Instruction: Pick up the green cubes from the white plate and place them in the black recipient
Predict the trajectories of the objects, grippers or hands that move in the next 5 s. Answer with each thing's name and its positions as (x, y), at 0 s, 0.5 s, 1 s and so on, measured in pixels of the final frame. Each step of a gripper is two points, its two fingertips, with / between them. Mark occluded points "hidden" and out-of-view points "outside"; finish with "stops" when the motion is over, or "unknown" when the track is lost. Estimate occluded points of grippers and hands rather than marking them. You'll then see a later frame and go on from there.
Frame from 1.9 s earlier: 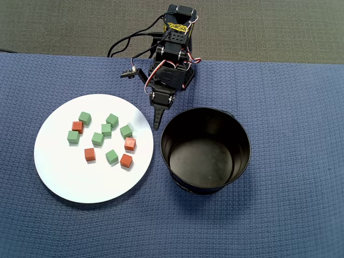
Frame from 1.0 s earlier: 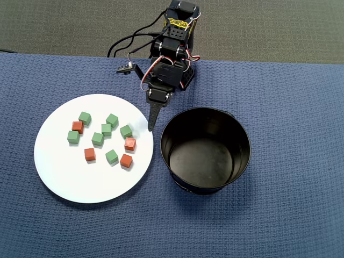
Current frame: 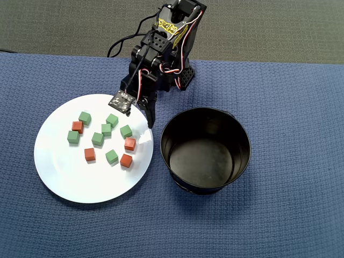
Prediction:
green cube: (126, 132) (125, 130) (124, 129) (123, 128) (129, 121) (178, 125) (204, 158) (206, 153) stops
gripper: (129, 120)/(143, 128) (124, 122)/(131, 133) (123, 125)/(129, 136) (121, 127)/(122, 128) (119, 117)/(119, 119) (180, 122)/(181, 123) (167, 127)/(172, 138) (115, 138)/(118, 149) (92, 143)/(101, 154) (91, 146)/(99, 157) (99, 151)/(106, 162)

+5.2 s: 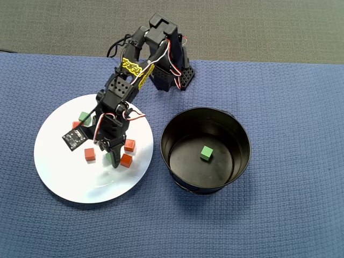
green cube: (112, 157) (112, 157) (113, 158) (147, 162) (181, 166) (215, 169) stops
gripper: (102, 154)/(110, 164) (109, 158)/(115, 167) (111, 158)/(113, 162) (108, 154)/(108, 156) (176, 132)/(177, 133) (195, 139)/(207, 151) (111, 130)/(107, 140) (92, 129)/(89, 142) (83, 128)/(80, 143) (83, 127)/(82, 143) (82, 128)/(83, 143)

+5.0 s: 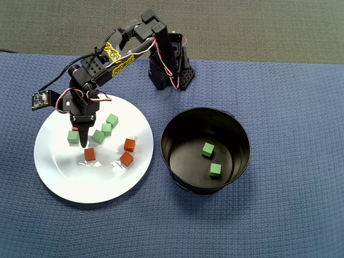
green cube: (98, 137) (98, 137) (98, 137) (98, 137) (98, 137) (99, 137) (99, 137) (99, 137) (98, 135) (112, 121) (185, 132)
gripper: (82, 128)/(83, 143) (86, 127)/(84, 142) (85, 129)/(80, 142) (91, 128)/(88, 137) (95, 131)/(91, 142) (100, 134)/(97, 144) (99, 134)/(97, 141) (99, 134)/(98, 138) (98, 134)/(97, 136) (111, 122)/(111, 123) (184, 132)/(184, 133)

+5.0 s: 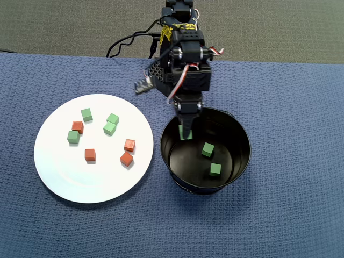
green cube: (208, 150) (211, 144) stops
green cube: (215, 170) (224, 177) stops
green cube: (185, 132) (199, 164) stops
green cube: (113, 120) (113, 120) (113, 120) (113, 120) (113, 120) (113, 120) (113, 120) (110, 119) (111, 119) (123, 118) (170, 124)
gripper: (184, 132)/(184, 133) (178, 131)/(182, 140) (121, 124)/(132, 131) (119, 116)/(129, 121) (110, 114)/(119, 119) (104, 113)/(114, 118) (102, 119)/(113, 126) (105, 122)/(114, 127) (104, 122)/(106, 123) (118, 123)/(119, 124) (162, 121)/(164, 122)

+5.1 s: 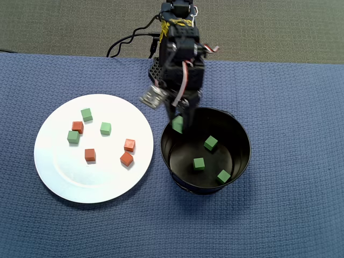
green cube: (179, 125) (183, 143) (185, 157) stops
green cube: (106, 128) (106, 128) (106, 128) (106, 128) (106, 128) (106, 128) (106, 128) (106, 128) (104, 128) (108, 129) (124, 128)
gripper: (173, 127)/(175, 128) (150, 130)/(168, 142) (105, 110)/(127, 118) (104, 118)/(123, 125) (103, 123)/(124, 129) (101, 128)/(123, 133) (96, 132)/(119, 137) (96, 132)/(118, 137) (96, 133)/(105, 135) (101, 131)/(103, 132) (115, 133)/(118, 134)

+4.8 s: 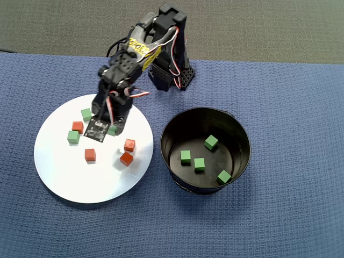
green cube: (111, 130) (142, 127) (203, 130) (203, 143) stops
gripper: (107, 133)/(109, 134) (133, 131)/(135, 132) (197, 128)/(202, 130) (150, 130)/(179, 142) (103, 130)/(130, 141) (87, 130)/(109, 139) (72, 130)/(97, 140) (63, 133)/(88, 142) (59, 135)/(83, 143) (62, 137)/(82, 144) (60, 138)/(69, 142)

